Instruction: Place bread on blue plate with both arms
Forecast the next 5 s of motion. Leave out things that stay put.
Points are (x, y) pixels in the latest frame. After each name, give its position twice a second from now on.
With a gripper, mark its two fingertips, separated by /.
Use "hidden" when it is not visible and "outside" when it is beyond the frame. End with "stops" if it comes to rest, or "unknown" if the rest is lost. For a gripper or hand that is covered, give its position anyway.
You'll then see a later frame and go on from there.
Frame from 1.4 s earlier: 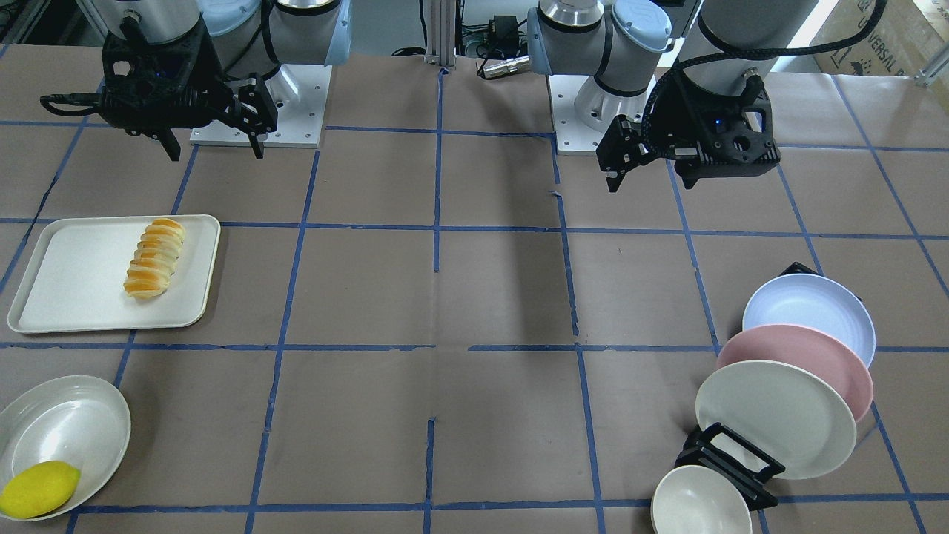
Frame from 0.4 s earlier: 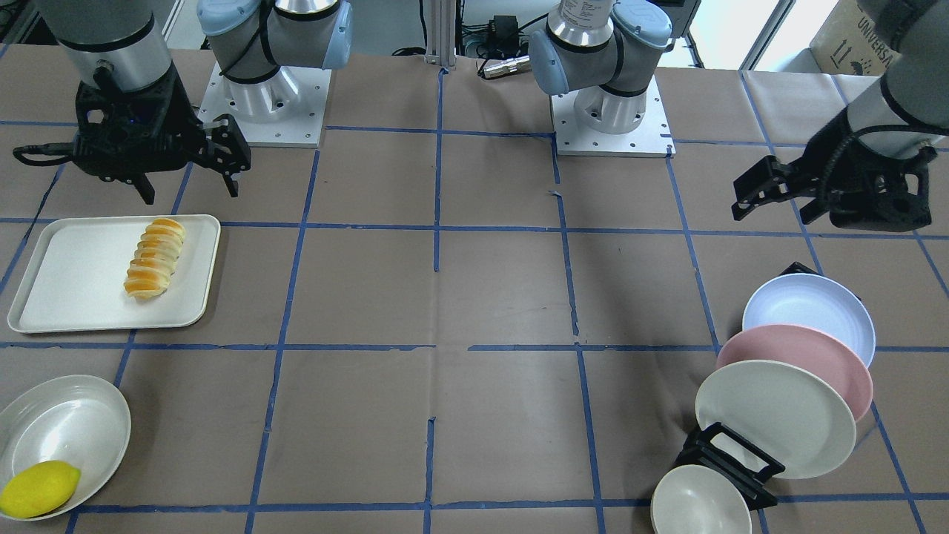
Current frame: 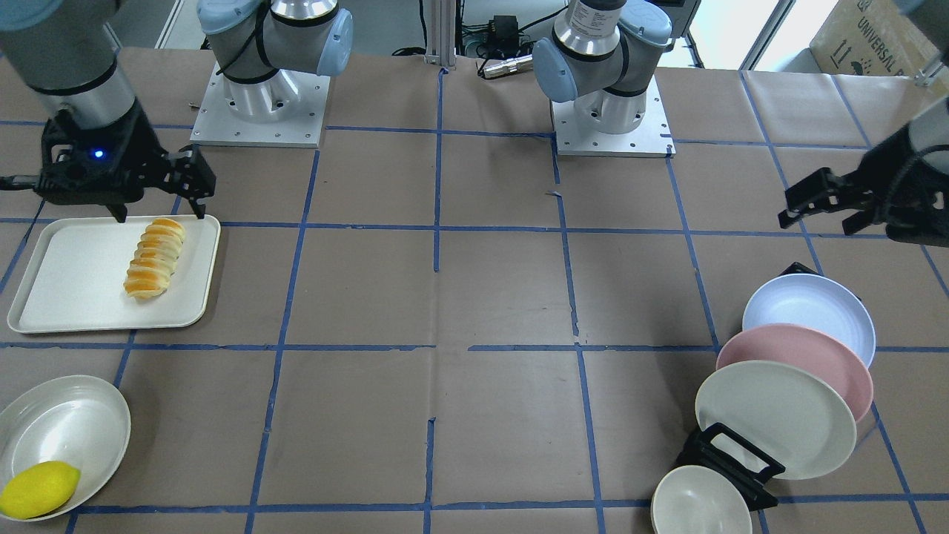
striped bread roll: (154, 257) (154, 257) (154, 257) (154, 257) (154, 257) (148, 255) (128, 231) (95, 186) (137, 177) (201, 177) (266, 178)
light blue plate: (808, 325) (808, 325) (808, 325) (809, 325) (810, 325) (815, 320) (820, 306) (824, 284) (744, 284) (640, 291) (537, 297)
robot's left gripper: (882, 243)/(826, 234) (926, 291)/(875, 277) (912, 330)/(869, 315) (882, 345)/(845, 329) (863, 342)/(847, 335) (863, 338)/(859, 336) (880, 321)/(877, 320) (874, 280)/(870, 278) (793, 262)/(789, 261) (664, 273)/(661, 272) (550, 325)/(547, 324)
robot's right gripper: (177, 229)/(112, 227) (185, 253)/(132, 246) (173, 261)/(125, 252) (174, 265)/(131, 255) (177, 264)/(139, 257) (164, 263)/(155, 261) (131, 235)/(123, 234) (102, 180)/(93, 179) (167, 168)/(158, 167) (267, 165)/(258, 166) (278, 171)/(269, 172)

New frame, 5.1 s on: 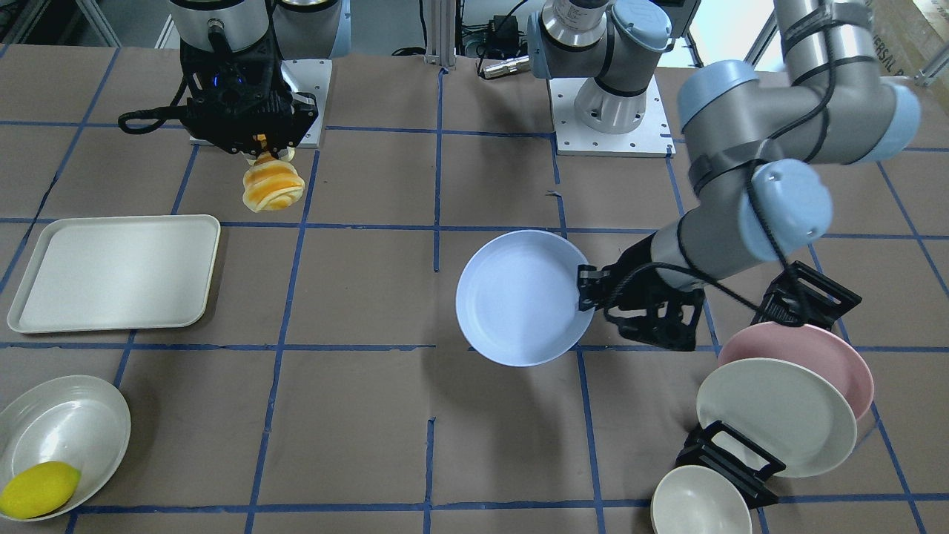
striped bread roll: (273, 178) (312, 232) (352, 285) (381, 323) (397, 338) (412, 353) (418, 368) (413, 372) (407, 369) stops
light blue plate: (525, 298) (484, 320) (444, 343) (420, 356) stops
robot's left gripper: (542, 330)/(539, 329) (494, 345)/(491, 344) (482, 358)/(476, 356) (566, 350)/(521, 341) (670, 253)/(603, 250) (675, 212)/(606, 209) stops
robot's right gripper: (278, 171)/(270, 172) (294, 192)/(286, 193) (350, 259)/(342, 261) (383, 321)/(376, 324) (413, 340)/(406, 342) (419, 340)/(413, 343) (430, 337)/(402, 350) (440, 330)/(388, 353) (393, 324)/(323, 345) (276, 305)/(179, 318) (188, 219)/(94, 218)

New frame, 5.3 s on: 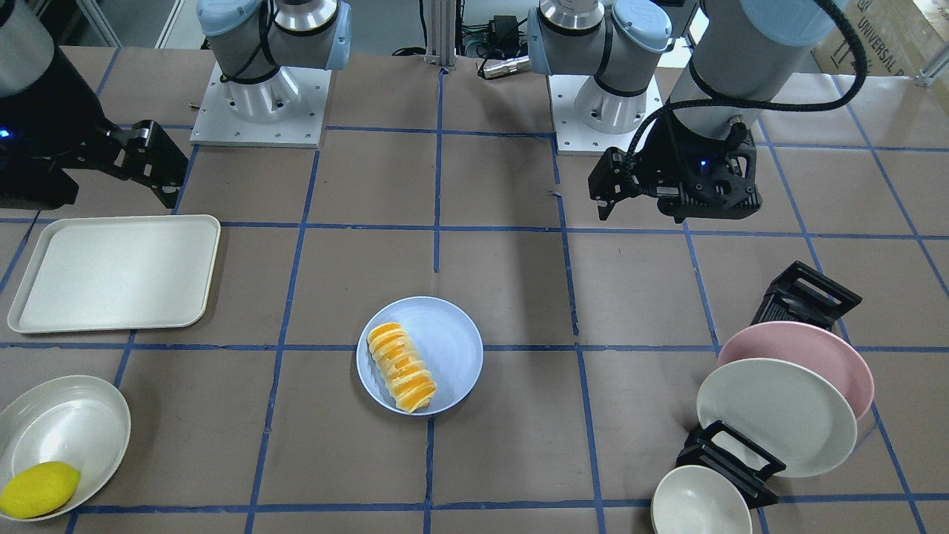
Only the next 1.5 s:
robot's left gripper: (671, 220)/(603, 217) (661, 237)/(594, 234) (613, 282)/(552, 275) (662, 251)/(594, 247)
robot's right gripper: (174, 199)/(82, 195) (201, 185)/(114, 183) (209, 183)/(125, 179) (222, 171)/(143, 167)

